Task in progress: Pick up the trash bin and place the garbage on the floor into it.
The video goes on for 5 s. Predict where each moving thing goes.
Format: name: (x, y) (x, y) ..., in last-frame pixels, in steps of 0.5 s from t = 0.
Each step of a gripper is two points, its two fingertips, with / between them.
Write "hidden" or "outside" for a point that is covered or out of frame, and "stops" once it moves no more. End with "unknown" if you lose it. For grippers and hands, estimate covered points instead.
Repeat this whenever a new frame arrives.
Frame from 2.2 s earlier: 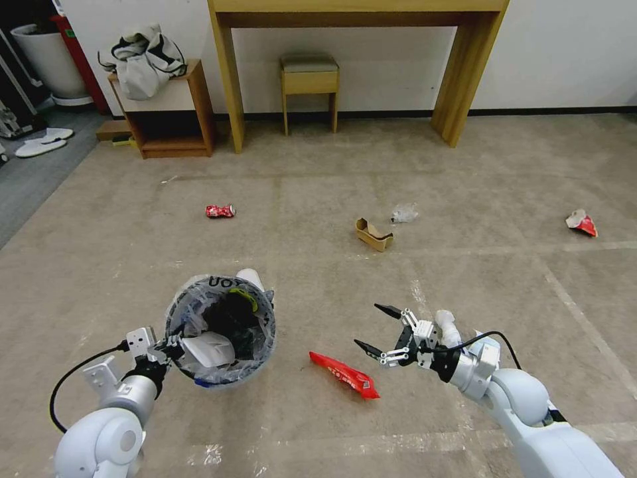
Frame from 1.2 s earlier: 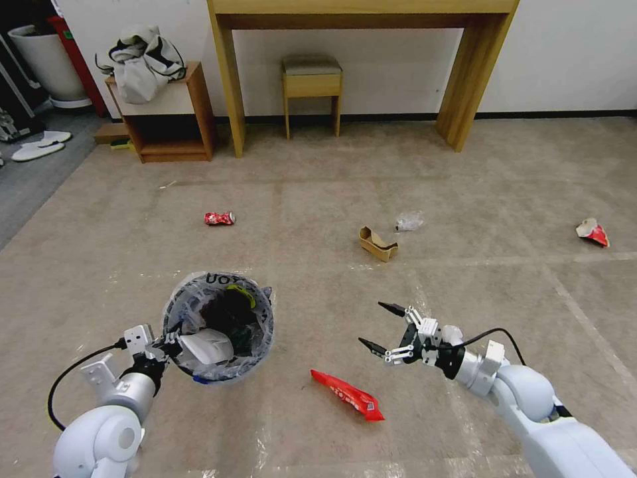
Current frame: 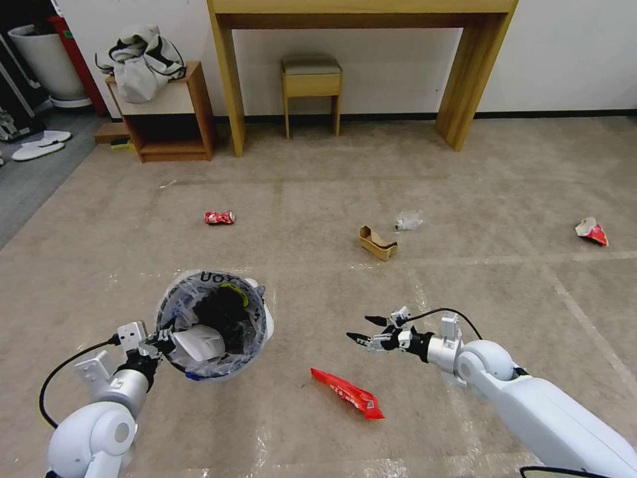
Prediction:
robot's right gripper: (368, 318)/(350, 334) (379, 345)/(359, 360) (381, 351)/(362, 367) (381, 357)/(362, 376) (381, 369)/(362, 387) (378, 377)/(359, 395) (375, 382)/(356, 400) (371, 382)/(352, 401) (368, 385)/(349, 405) (367, 384)/(347, 405) (361, 390)/(346, 407)

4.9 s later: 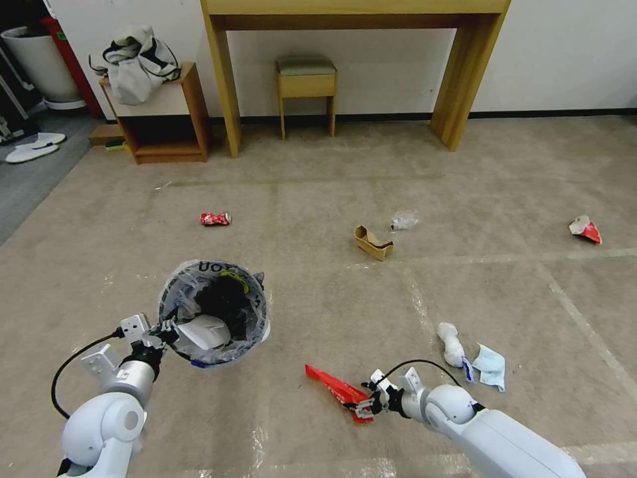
trash bin with plastic liner: (214, 315) (215, 315) (221, 319) (233, 330) (246, 341) (269, 356) (299, 374) (310, 381) (308, 381) stops
long red snack wrapper: (341, 392) (341, 390) (343, 373) (348, 331) (353, 289) (326, 285) (278, 305) (263, 328) (269, 354) (285, 363) (303, 368)
robot's left gripper: (176, 311)/(176, 311) (176, 311)/(176, 311) (180, 311)/(180, 311) (185, 314)/(185, 313) (203, 325)/(204, 324) (228, 350)/(228, 350) (258, 368)/(258, 368) (274, 367)/(274, 366) (269, 367)/(270, 367) stops
robot's right gripper: (364, 389)/(346, 408) (355, 392)/(349, 399) (357, 387)/(357, 387) (373, 364)/(373, 364) (383, 307)/(383, 307) (355, 263)/(355, 263) (308, 292)/(308, 292) (296, 349)/(296, 349) (303, 361)/(303, 362) (310, 354)/(310, 356) (312, 345)/(305, 383)

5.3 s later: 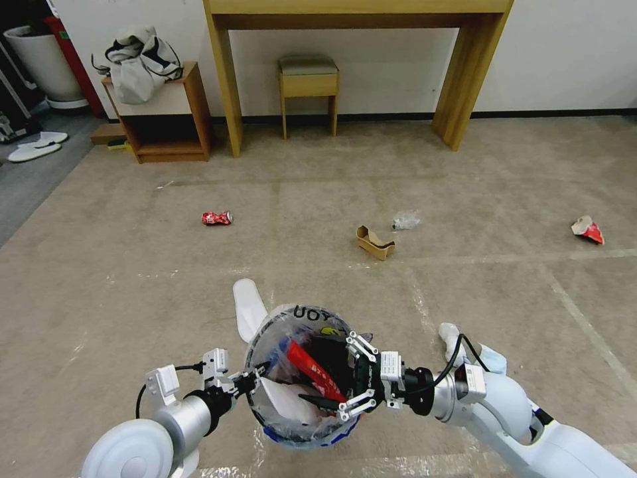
trash bin with plastic liner: (305, 377) (299, 373) (277, 365) (251, 358) (251, 354) (251, 351) (253, 347) (257, 343) stops
long red snack wrapper: (314, 370) (308, 369) (284, 364) (259, 358) (258, 354) (258, 351) (260, 347) (264, 344) (266, 341) stops
robot's left gripper: (268, 366)/(268, 366) (267, 365)/(267, 365) (236, 353)/(236, 353) (207, 357)/(207, 357) (213, 353)/(214, 353) (215, 347)/(215, 347) (214, 341)/(214, 341) (219, 339)/(219, 339) (224, 335)/(225, 335) stops
robot's right gripper: (316, 338)/(305, 396) (317, 336)/(306, 401) (326, 301)/(310, 363) (345, 279)/(326, 329) (394, 272)/(369, 302) (431, 285)/(403, 306) (452, 284)/(421, 300) (487, 282)/(456, 296) (518, 304)/(490, 322) (495, 325)/(470, 345) (467, 342)/(438, 350)

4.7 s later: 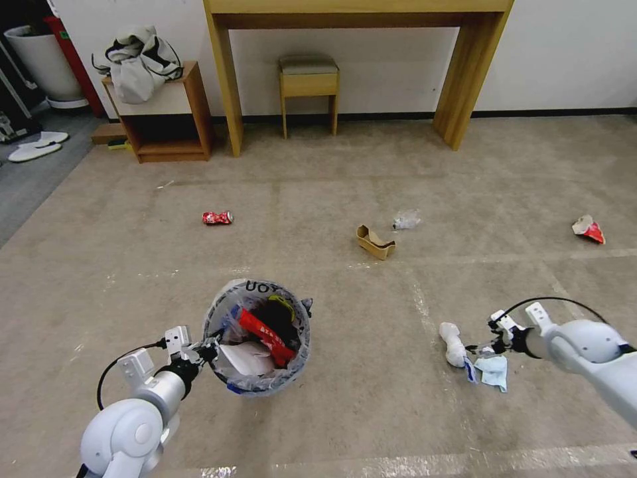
trash bin with plastic liner: (257, 339) (256, 338) (255, 338) (255, 338) (255, 338) (257, 341) (258, 341) (258, 342) (264, 348) (279, 356) (292, 362)
long red snack wrapper: (267, 337) (266, 337) (265, 337) (265, 337) (265, 338) (267, 340) (268, 340) (268, 342) (273, 347) (288, 355) (302, 364)
crumpled white and blue plastic bag: (456, 349) (456, 349) (456, 349) (456, 349) (456, 349) (461, 346) (473, 320) (465, 259) (412, 224) (341, 270) (298, 337)
robot's left gripper: (222, 332)/(222, 332) (220, 333)/(220, 333) (220, 333)/(221, 333) (221, 333)/(221, 333) (221, 334)/(221, 334) (224, 336)/(224, 336) (225, 334)/(225, 334) (223, 335)/(223, 335) (229, 339)/(230, 339) (249, 348)/(249, 348) (261, 349)/(261, 349)
robot's right gripper: (492, 333)/(465, 348) (467, 339)/(438, 348) (468, 341)/(439, 349) (467, 342)/(438, 349) (463, 343)/(440, 348) (462, 342)/(455, 343) (468, 316)/(468, 316) (463, 251)/(463, 251) (395, 198)/(395, 198) (314, 274)/(314, 274) (283, 337)/(283, 337)

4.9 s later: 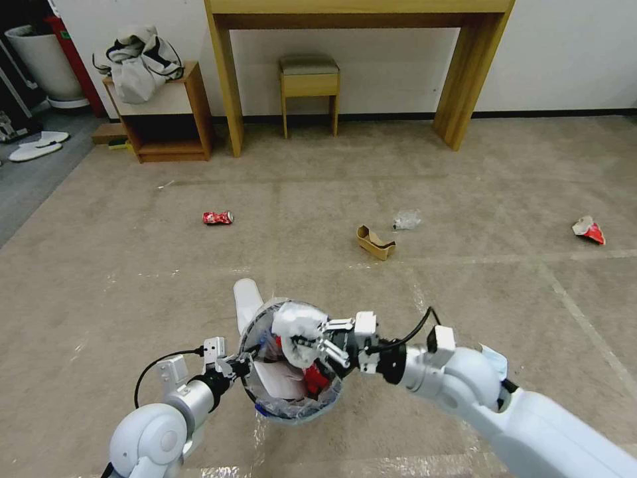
long red snack wrapper: (301, 363) (306, 367) (306, 367) (302, 363) (298, 361) (293, 357) (292, 357) (289, 354) (291, 353) stops
crumpled white and blue plastic bag: (299, 334) (294, 352) (299, 355) (320, 370) (319, 369) (316, 366) (315, 365) (313, 361) stops
robot's right gripper: (285, 331)/(285, 331) (284, 347)/(284, 348) (293, 333)/(284, 358) (303, 320)/(287, 367) (314, 298)/(297, 347) (354, 248)/(331, 287) (431, 252)/(403, 276) (478, 275)/(445, 289) (527, 299)/(493, 314) (562, 331)/(532, 353) (564, 368)/(525, 375)

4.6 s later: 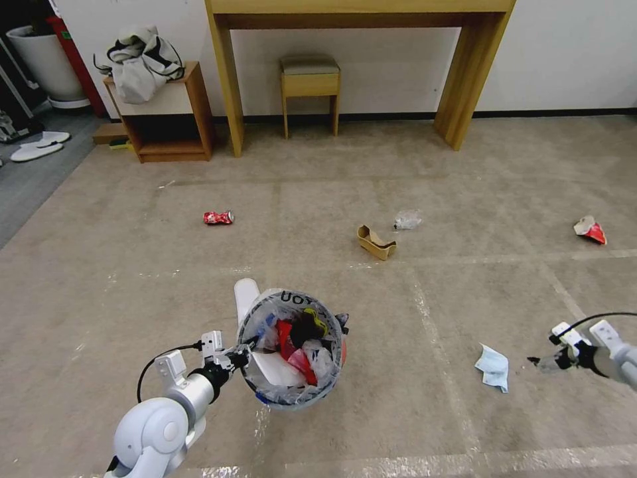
light blue face mask: (492, 366) (492, 366) (492, 366) (491, 365) (487, 361) (486, 359) (490, 357) (493, 354) (467, 329) (421, 289) (375, 248)
robot's right gripper: (561, 336)/(530, 356) (557, 370)/(518, 374) (522, 381)/(485, 377) (505, 378)/(470, 374) (506, 364)/(471, 360) (503, 358)/(469, 354) (498, 356)/(475, 353) (498, 356)/(493, 356) (500, 323)/(500, 323) (463, 258)/(463, 258) (383, 218)/(383, 218)

